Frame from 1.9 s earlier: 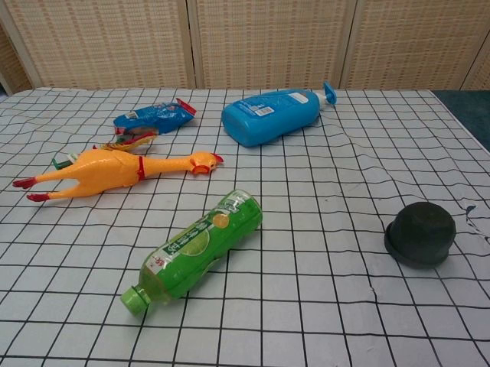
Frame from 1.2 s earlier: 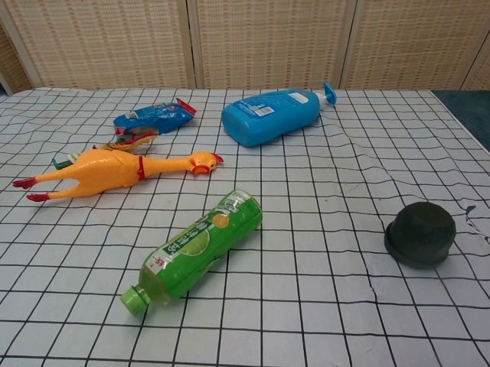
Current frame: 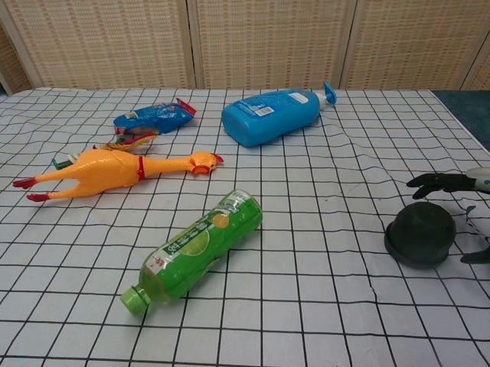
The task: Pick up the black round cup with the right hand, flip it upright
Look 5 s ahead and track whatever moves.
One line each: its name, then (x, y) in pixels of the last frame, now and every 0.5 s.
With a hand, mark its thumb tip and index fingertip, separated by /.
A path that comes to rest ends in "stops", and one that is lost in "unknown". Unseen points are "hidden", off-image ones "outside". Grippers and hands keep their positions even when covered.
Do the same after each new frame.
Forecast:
black round dice cup: (422, 232) (422, 232) (422, 232) (422, 232) (423, 231) (426, 209) (440, 145) hidden (481, 107) (484, 110) (488, 124)
black round base tray: (416, 243) (416, 243) (416, 243) (416, 243) (417, 241) (421, 218) (434, 155) hidden (475, 116) (478, 119) (486, 132)
right robot hand: (460, 260)/(407, 184) (438, 266)/(386, 192) (424, 269)/(371, 195) (419, 270)/(366, 196) (424, 264)/(382, 222) (428, 241)/(386, 199) (432, 181)/(401, 130) outside (469, 141)/(446, 91) (472, 144)/(449, 93) (484, 154)/(460, 108)

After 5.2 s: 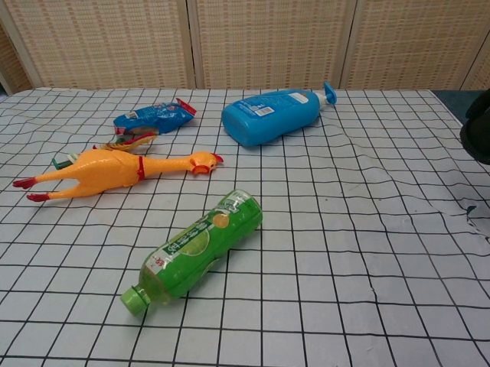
black round dice cup: (488, 131) (488, 112) (488, 120) (488, 151) (483, 182) (474, 208) (465, 209) (465, 210) (480, 183) hidden hidden
black round base tray: (488, 139) (488, 117) (488, 126) (486, 159) (478, 192) (469, 218) (460, 219) stops
right robot hand: (488, 161)/(466, 116) (488, 144)/(460, 93) (488, 152)/(462, 103) (486, 181)/(457, 138) (480, 212)/(446, 171) (479, 235)/(437, 193) (488, 228)/(436, 172) (487, 222)/(451, 178) outside outside outside

